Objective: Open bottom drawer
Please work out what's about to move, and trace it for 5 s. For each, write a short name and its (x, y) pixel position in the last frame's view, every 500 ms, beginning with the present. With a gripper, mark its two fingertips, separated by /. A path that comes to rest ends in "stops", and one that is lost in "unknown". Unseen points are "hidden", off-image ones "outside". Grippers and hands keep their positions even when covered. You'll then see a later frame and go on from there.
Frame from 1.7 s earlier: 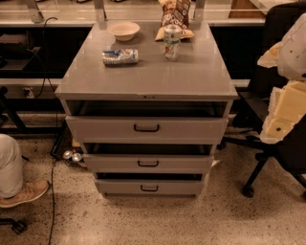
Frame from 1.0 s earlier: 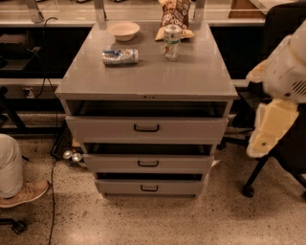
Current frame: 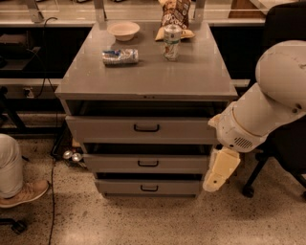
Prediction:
white gripper with yellow fingers: (209, 123)/(208, 189) (200, 150)/(200, 212) (192, 178)/(191, 235) (183, 184)/(182, 237) (183, 185)/(181, 235) (186, 184)/(185, 230) (188, 182)/(189, 226) (186, 183)/(188, 225) (186, 183)/(187, 224) (186, 182)/(187, 220) (184, 179)/(185, 216)

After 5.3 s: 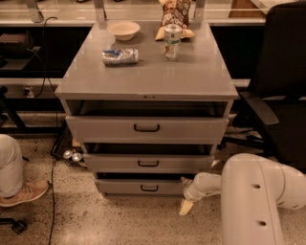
gray drawer with black handle: (149, 184) (149, 184) (149, 185) (149, 187) (149, 192) (149, 192) (149, 192) (149, 194) (149, 197) stops
white gripper with yellow fingers: (181, 178)/(182, 214) (176, 175)/(177, 211) (173, 177)/(174, 205) (171, 182)/(171, 201) (171, 192)/(171, 204) (171, 192)/(171, 204) (171, 192)/(171, 205) (172, 195)/(172, 208) (174, 201)/(173, 213) (174, 203)/(173, 216) (175, 204)/(173, 218)

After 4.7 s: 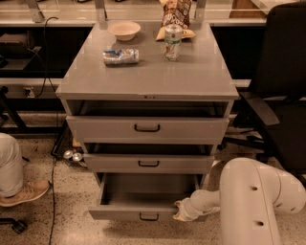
gray drawer with black handle: (149, 198) (149, 198) (149, 199) (149, 199) (149, 199) (148, 199) (148, 200) (148, 200) (148, 201) (148, 203) (148, 205)
white gripper with yellow fingers: (175, 203)/(173, 217) (175, 204)/(173, 218) (175, 204)/(173, 218) (175, 204)/(173, 218) (175, 205)/(174, 219) (175, 206)/(174, 224) (176, 206)/(174, 221) (176, 207)/(174, 222) (176, 210)/(174, 225) (176, 214)/(174, 229) (176, 216)/(175, 232)

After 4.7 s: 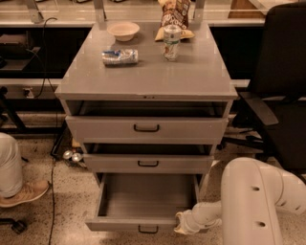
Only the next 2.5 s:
white gripper with yellow fingers: (176, 215)/(175, 230) (176, 217)/(175, 233) (177, 219)/(175, 235) (177, 221)/(175, 237) (181, 217)/(181, 241) (185, 212)/(186, 243)

